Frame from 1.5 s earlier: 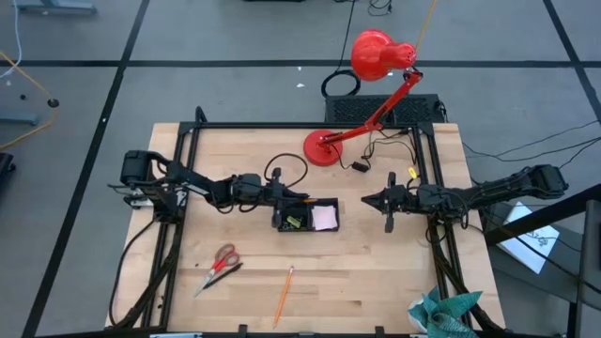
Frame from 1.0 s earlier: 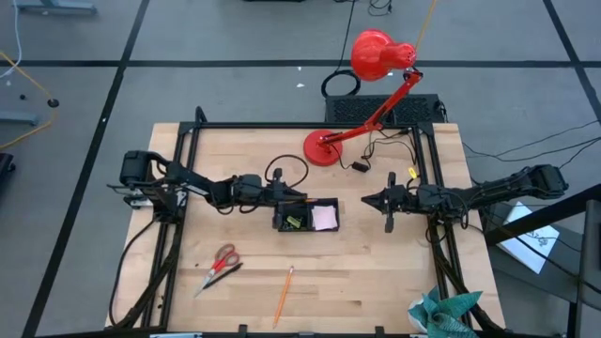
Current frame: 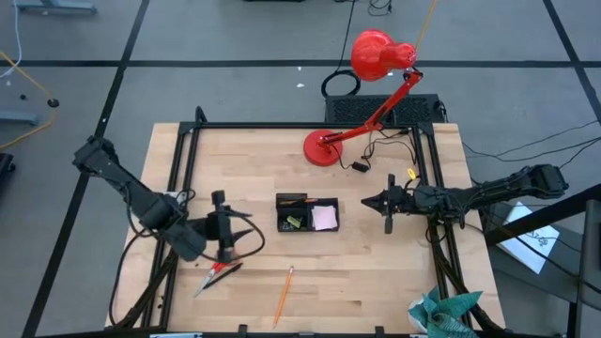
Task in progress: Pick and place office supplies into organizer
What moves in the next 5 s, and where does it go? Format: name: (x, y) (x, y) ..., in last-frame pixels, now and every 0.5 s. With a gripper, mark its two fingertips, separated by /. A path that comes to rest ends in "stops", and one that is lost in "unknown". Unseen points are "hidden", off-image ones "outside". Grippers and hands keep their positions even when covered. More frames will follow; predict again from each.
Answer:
black pen: (223, 276) (223, 276) (223, 276) (223, 276) (223, 276) (224, 277) (226, 278) (226, 279) (226, 279) (233, 275) (266, 260)
robot's left gripper: (253, 214)/(254, 228) (237, 244)/(237, 256) (229, 276)/(229, 284) (228, 272)/(230, 285) (226, 272)/(228, 281) (229, 270)/(231, 279) (232, 271)/(233, 280) (227, 270)/(228, 280) (226, 270)/(227, 277) (234, 274)/(234, 277) (270, 272)/(269, 274)

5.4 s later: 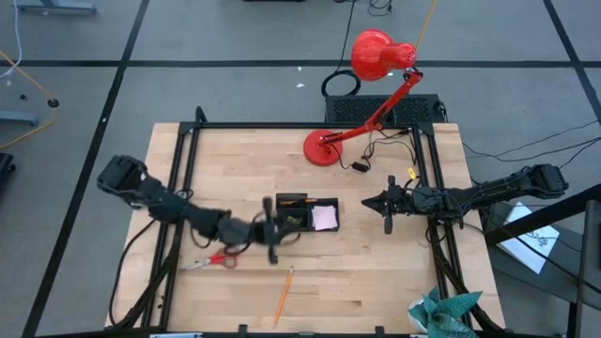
black pen: (285, 228) (299, 194) (293, 198) stops
robot's left gripper: (300, 225)/(300, 227) (305, 192)/(306, 194) (298, 198)/(298, 200) (300, 199)/(301, 201) (300, 198)/(301, 205) (280, 213)/(279, 220) (256, 201)/(257, 209) (244, 204)/(245, 212) (254, 212)/(254, 220) (255, 214)/(255, 221) (264, 237)/(263, 245)

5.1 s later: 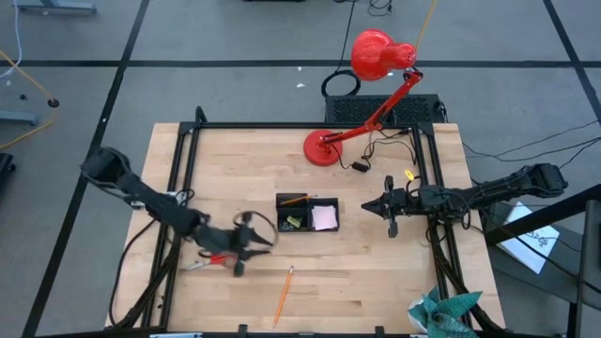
robot's left gripper: (271, 244)/(270, 252) (282, 279)/(282, 287) (294, 294)/(296, 306) (284, 267)/(290, 274) (285, 271)/(291, 278) (290, 269)/(296, 276) (285, 275)/(291, 282) (286, 278)/(290, 287) (282, 272)/(286, 281) (282, 276)/(282, 277) (291, 277)/(291, 278)

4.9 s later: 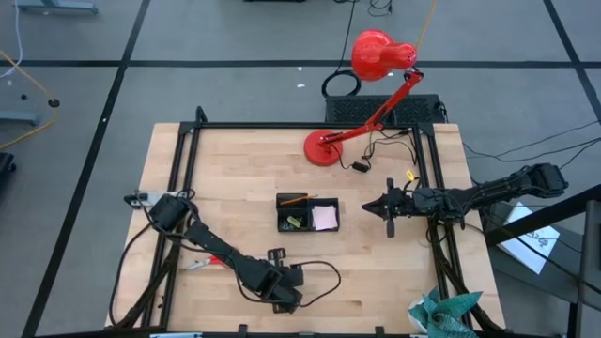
orange pencil: hidden hidden (316, 264) (312, 228) (300, 206) (294, 198) (300, 197) stops
robot's left gripper: (288, 277)/(288, 277) (305, 267)/(305, 268) (331, 262)/(331, 264) (328, 226)/(328, 228) (311, 195)/(311, 195) (300, 193)/(300, 193) (291, 195)/(291, 195) (277, 209)/(277, 209) (264, 218)/(264, 218) (257, 200)/(257, 200) (248, 176)/(248, 176)

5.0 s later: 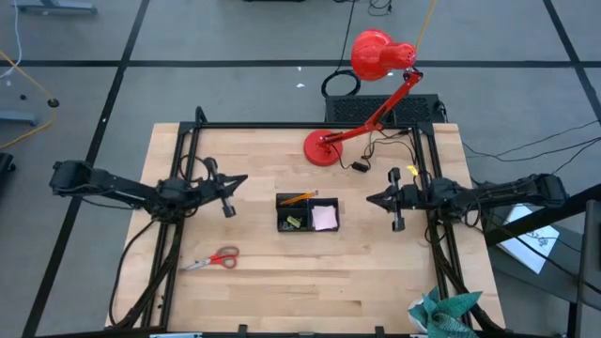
robot's left gripper: (248, 176)/(248, 176) (245, 201)/(245, 201) (246, 209)/(246, 210) (246, 209)/(246, 210) (246, 208)/(246, 210) (245, 223)/(244, 225) (240, 236)/(240, 238) (229, 252)/(229, 256) (230, 250)/(228, 263) (231, 254)/(230, 261) (239, 256)/(238, 259)

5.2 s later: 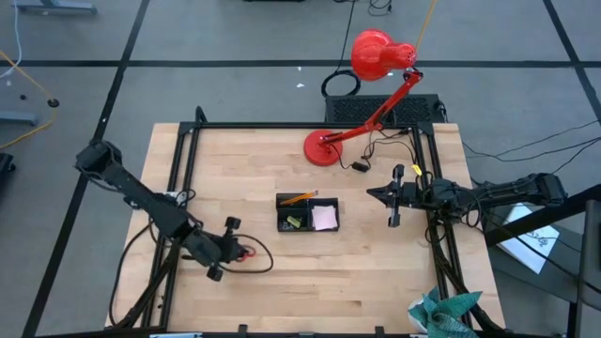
red-handled scissors: (233, 254) (257, 234) (278, 213) (295, 197) (298, 199) stops
robot's left gripper: (248, 254)/(247, 256) (266, 232)/(266, 235) (287, 201)/(286, 203) (301, 193)/(301, 196) (304, 196)/(304, 198) (303, 196)/(301, 206) (297, 187)/(296, 197) (242, 164)/(243, 165) (225, 164)/(225, 165) (231, 178)/(231, 178) (231, 184)/(231, 184)

